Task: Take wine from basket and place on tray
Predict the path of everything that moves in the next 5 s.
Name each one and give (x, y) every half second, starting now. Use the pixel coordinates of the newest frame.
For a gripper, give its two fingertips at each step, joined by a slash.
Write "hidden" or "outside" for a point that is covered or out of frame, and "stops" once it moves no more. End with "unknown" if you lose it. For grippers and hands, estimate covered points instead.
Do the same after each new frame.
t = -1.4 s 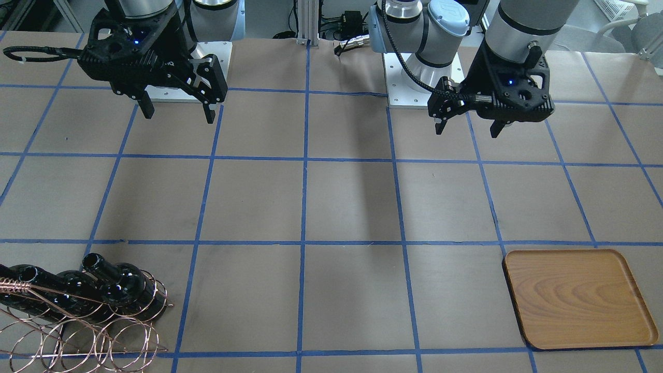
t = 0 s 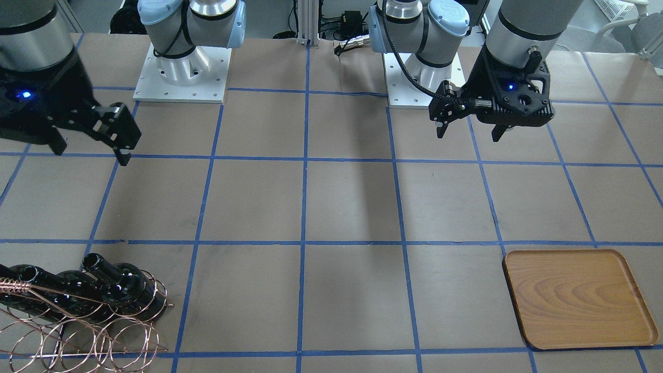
dark wine bottle: (70, 291) (70, 291) (70, 291) (70, 291) (69, 290) (67, 288) (74, 266) (93, 212) (147, 184) (237, 184) (307, 190)
robot's left gripper: (491, 138)/(441, 135) (491, 138)/(441, 136) (491, 139)/(441, 136) (490, 139)/(441, 136) (490, 140)/(440, 137) (490, 140)/(440, 137) (491, 141)/(441, 138) (494, 142)/(443, 139) (503, 143)/(453, 141) (505, 144)/(455, 142) (522, 146)/(472, 144)
robot's right gripper: (120, 166)/(60, 156) (63, 223)/(3, 216) (58, 258)/(0, 254) (64, 268)/(12, 268) (63, 280)/(26, 280) (55, 280)/(34, 280) (22, 245)/outside (47, 179)/(24, 178) (154, 155)/(135, 153) (253, 161)/(236, 157) (330, 169)/(314, 165)

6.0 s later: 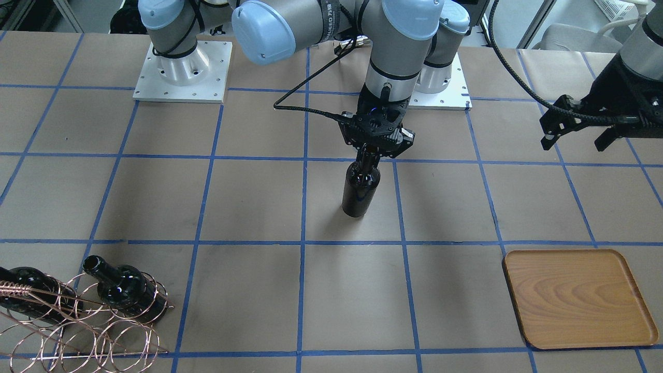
dark wine bottle: (359, 188) (359, 188) (359, 188) (359, 188) (359, 188) (359, 188) (359, 188) (360, 188) (360, 188) (360, 188) (389, 199)
robot's left gripper: (594, 147)/(545, 147) (592, 148)/(543, 148) (572, 152)/(522, 149) (518, 150)/(467, 145) (449, 148)/(400, 144) (401, 163)/(355, 157) (392, 166)/(349, 160) (388, 168)/(350, 162) (383, 166)/(356, 162) (376, 167)/(362, 165) (389, 172)/(373, 169)
robot's right gripper: (373, 165)/(358, 160) (387, 165)/(349, 153) (369, 160)/(322, 150) (282, 147)/(228, 142) (205, 127)/(146, 123) (197, 115)/(141, 111) (191, 117)/(133, 113) stops

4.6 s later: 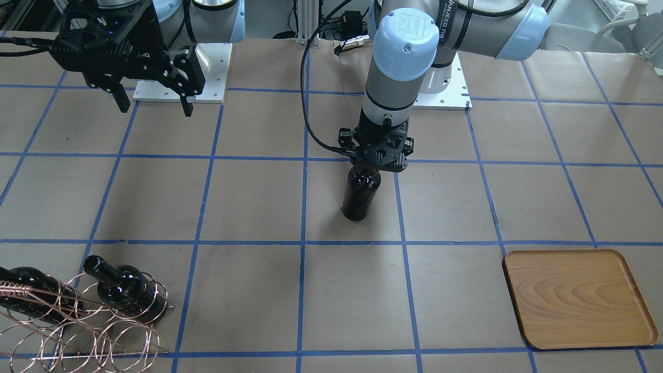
dark wine bottle: (360, 189) (400, 203) (475, 227) (575, 256) (592, 268) (601, 277) (607, 283) stops
robot's left gripper: (377, 167)/(362, 165) (404, 176)/(388, 173) (511, 200)/(493, 196) (619, 230)/(599, 226) (653, 256)/(634, 251) (651, 262)/(633, 258) (652, 263)/(633, 258) outside/(626, 241) (650, 197)/(594, 194) (546, 158)/(489, 158) (497, 131)/(442, 129)

